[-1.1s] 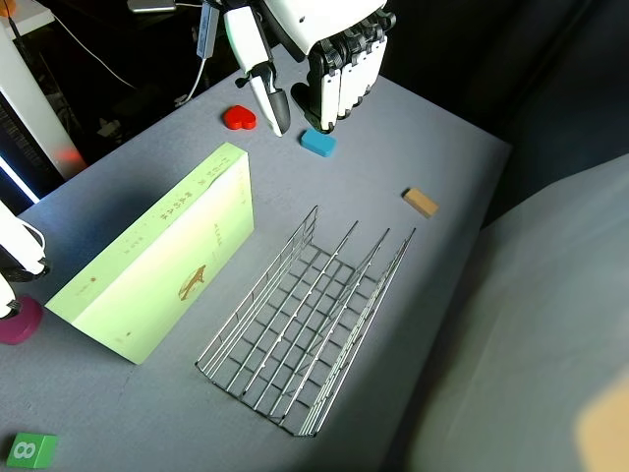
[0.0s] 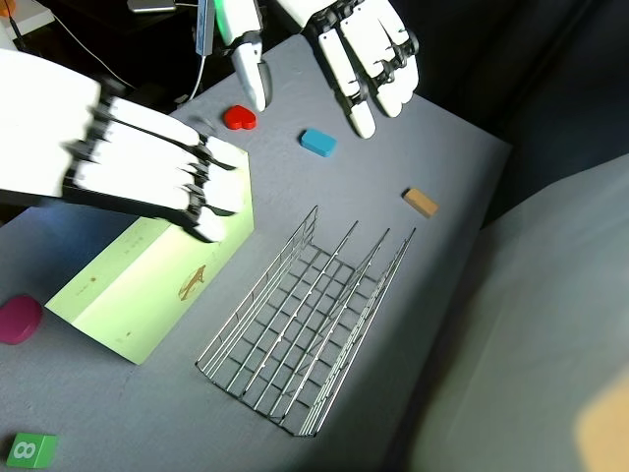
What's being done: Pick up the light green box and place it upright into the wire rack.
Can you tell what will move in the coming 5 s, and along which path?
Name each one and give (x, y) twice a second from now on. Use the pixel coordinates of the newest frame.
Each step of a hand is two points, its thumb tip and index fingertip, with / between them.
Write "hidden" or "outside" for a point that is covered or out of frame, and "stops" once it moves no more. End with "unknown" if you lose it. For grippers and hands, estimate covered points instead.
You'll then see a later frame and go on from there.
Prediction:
light green box: (165, 254) (165, 254) (165, 254) (165, 254) (165, 254) (154, 255) (175, 252) (203, 249) (231, 246) (247, 256) (264, 267)
left white robot hand: (204, 127)/(240, 158) (182, 154)/(251, 179) (160, 182)/(261, 200) (165, 190)/(274, 205) (162, 202)/(253, 229) (155, 202)/(222, 226) (175, 195)/(247, 218) (203, 186)/(284, 208) (231, 177)/(322, 199) (245, 196)/(327, 211) (259, 216)/(331, 223)
right white robot hand: (262, 108)/(368, 135) (282, 102)/(383, 127) (301, 96)/(399, 119) (304, 96)/(402, 118) (298, 97)/(394, 123) (304, 96)/(400, 120) (308, 93)/(403, 116) (312, 90)/(406, 112) (316, 87)/(409, 108) (312, 88)/(405, 111) (308, 90)/(400, 113)

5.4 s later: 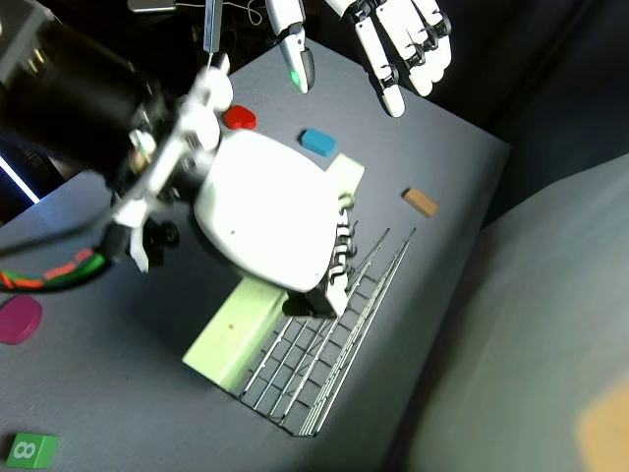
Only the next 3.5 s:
light green box: (277, 275) (274, 283) (271, 291) stops
left white robot hand: (270, 231)/(335, 233) (267, 238)/(334, 241) (264, 245)/(332, 249) (259, 247)/(335, 256) (244, 231)/(354, 261) (181, 194)/(326, 261) (101, 180)/(212, 259) (74, 193)/(144, 265)
right white robot hand: (306, 91)/(397, 115) (302, 94)/(394, 119) (299, 96)/(391, 122) (294, 99)/(387, 126) (285, 102)/(379, 130) (268, 105)/(363, 137) (248, 113)/(330, 134) (242, 120)/(301, 123)

